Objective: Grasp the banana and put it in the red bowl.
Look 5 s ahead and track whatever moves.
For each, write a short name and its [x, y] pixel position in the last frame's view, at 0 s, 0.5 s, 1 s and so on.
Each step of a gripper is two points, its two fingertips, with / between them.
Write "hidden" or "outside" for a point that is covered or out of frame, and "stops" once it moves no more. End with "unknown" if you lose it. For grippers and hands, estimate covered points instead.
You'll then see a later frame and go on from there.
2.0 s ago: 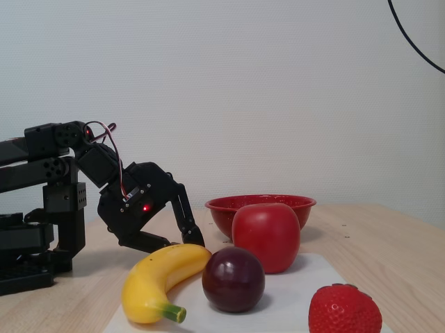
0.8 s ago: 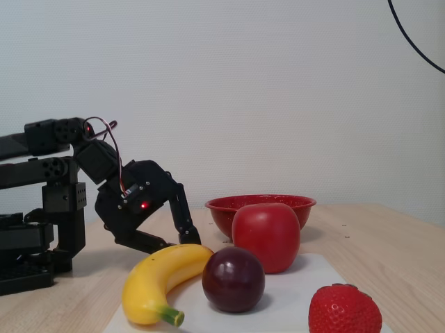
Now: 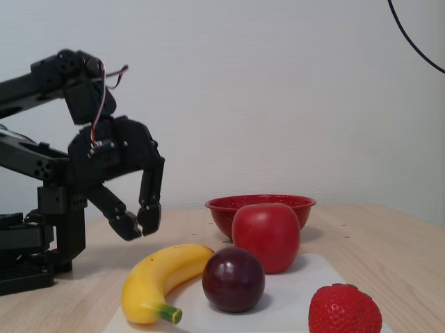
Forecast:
yellow banana: [160, 280] [160, 280] [160, 280] [160, 280] [160, 280] [160, 280] [160, 280] [160, 280] [161, 282] [180, 287] [191, 248]
dark purple plum: [234, 280] [234, 280] [234, 280] [234, 280] [234, 280] [234, 280] [234, 280] [234, 280] [234, 280] [275, 270] [357, 257]
black two-finger gripper: [136, 238]/[146, 234] [131, 216]/[143, 214] [111, 231]/[168, 227] [105, 244]/[197, 240] [109, 255]/[202, 258] [111, 266]/[205, 274] [120, 272]/[224, 277] [124, 278]/[232, 279] [124, 283]/[229, 281] [137, 289]/[203, 285] [149, 253]/[207, 248]

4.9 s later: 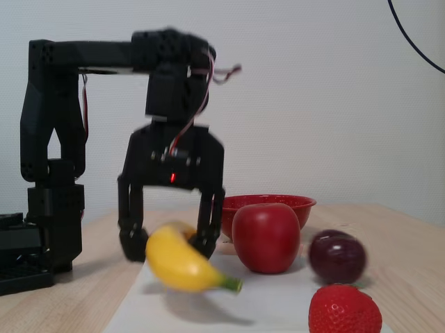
yellow banana: [181, 260] [229, 197] [273, 142] [258, 123] [254, 146] [252, 180] [249, 200] stops
dark purple plum: [337, 258] [437, 253] hidden hidden hidden hidden hidden hidden hidden hidden hidden
black two-finger gripper: [140, 262]/[197, 259] [186, 217]/[247, 202] [236, 171]/[276, 148] [228, 151]/[255, 132] [220, 163]/[249, 145] [212, 183]/[247, 166] [217, 187]/[248, 172] [227, 170]/[237, 166] [212, 157]/[219, 152] [204, 195]/[216, 187] [201, 254]/[212, 245]

